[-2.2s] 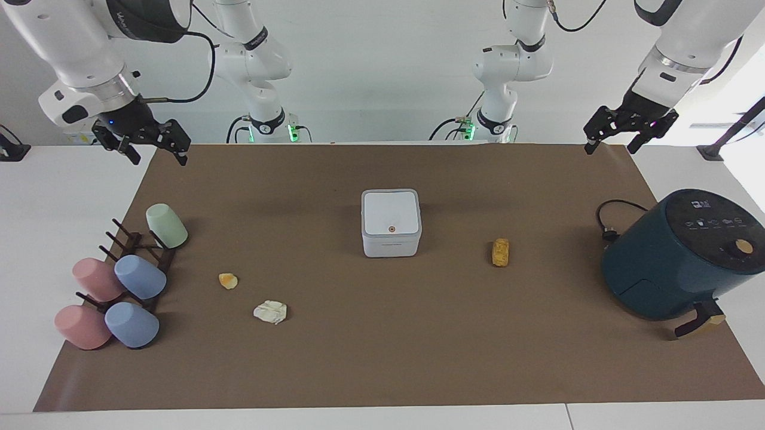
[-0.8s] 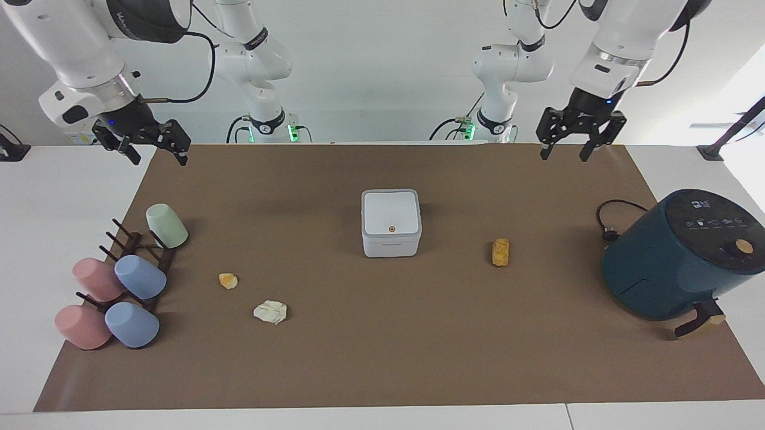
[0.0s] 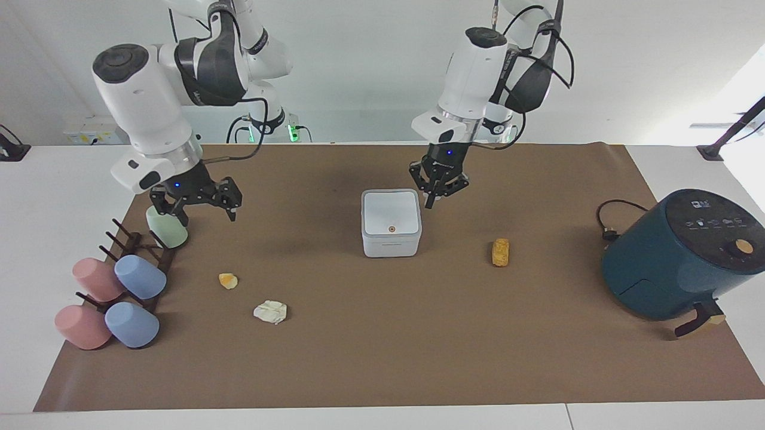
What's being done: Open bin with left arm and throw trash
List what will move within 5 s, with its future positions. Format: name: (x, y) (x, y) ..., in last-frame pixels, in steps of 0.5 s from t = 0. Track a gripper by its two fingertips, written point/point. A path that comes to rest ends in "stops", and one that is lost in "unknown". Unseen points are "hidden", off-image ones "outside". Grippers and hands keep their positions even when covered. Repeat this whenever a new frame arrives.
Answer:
crumpled white paper: (270, 312) (270, 312) (270, 312) (270, 312) (272, 312) (278, 309) (290, 289) (350, 239) (384, 209) (381, 218) (379, 226)
orange cylindrical scrap: (501, 252) (501, 252) (501, 252) (501, 252) (501, 252) (501, 252) (501, 252) (501, 252) (499, 253) (504, 247) (477, 228)
robot's left gripper: (430, 206)/(430, 206) (396, 230)/(396, 230) (392, 231)/(392, 231) (396, 223)/(397, 223) (438, 189)/(438, 190) (485, 181)/(488, 181) (511, 191)/(540, 195) (497, 229)/(532, 235) (483, 249)/(511, 254) (492, 255)/(507, 258) (484, 224)/(500, 227)
robot's right gripper: (186, 221)/(230, 217) (210, 266)/(253, 260) (237, 303)/(276, 293) (249, 319)/(286, 305) (254, 313)/(286, 301) (266, 307)/(270, 305) (299, 261)/(300, 261) (378, 206)/(379, 206) (378, 197)/(379, 197) (368, 194)/(391, 195) (301, 225)/(336, 224)

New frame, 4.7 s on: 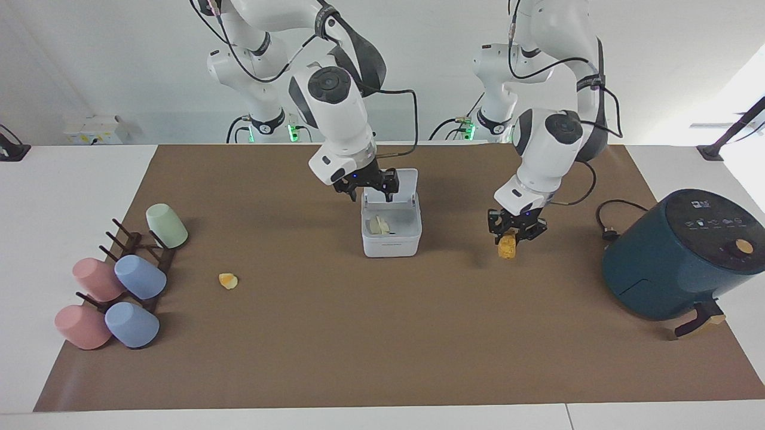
orange cylindrical scrap: (507, 244) (459, 218) (405, 211) (391, 224) stops
small yellow scrap: (227, 281) (227, 281) (227, 281) (227, 281) (227, 281) (227, 281) (234, 276) (322, 237) (363, 227) (386, 221) hidden
robot's left gripper: (498, 244)/(513, 247) (451, 217)/(467, 221) (390, 211)/(405, 216) (376, 201)/(409, 212) (435, 208)/(471, 212) (521, 200)/(559, 201) (560, 180)/(599, 180) (575, 166)/(616, 166) stops
robot's right gripper: (356, 199)/(387, 200) (265, 238)/(302, 235) (215, 263)/(254, 255) (207, 285)/(244, 274) (211, 288)/(245, 277) (221, 283)/(237, 278) (238, 271)/(241, 270) (345, 225)/(348, 225) (372, 223)/(374, 223) (385, 218)/(393, 219) (363, 211)/(396, 215)

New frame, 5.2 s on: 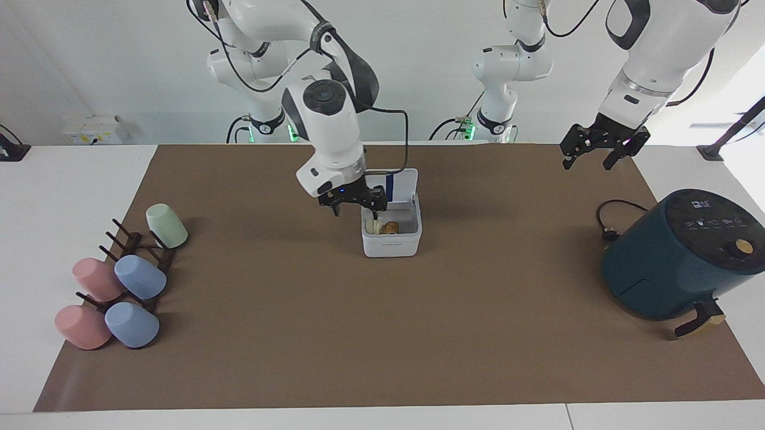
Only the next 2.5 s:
robot's left gripper: (569, 166)/(608, 166) (508, 174)/(518, 175) (435, 160)/(436, 160) (431, 164)/(442, 166) (521, 164)/(561, 166) (573, 165)/(614, 165)
robot's right gripper: (341, 214)/(376, 217) (241, 203)/(280, 206) (202, 178)/(242, 182) (199, 166)/(240, 170) (188, 167)/(229, 171) (188, 167)/(229, 171)

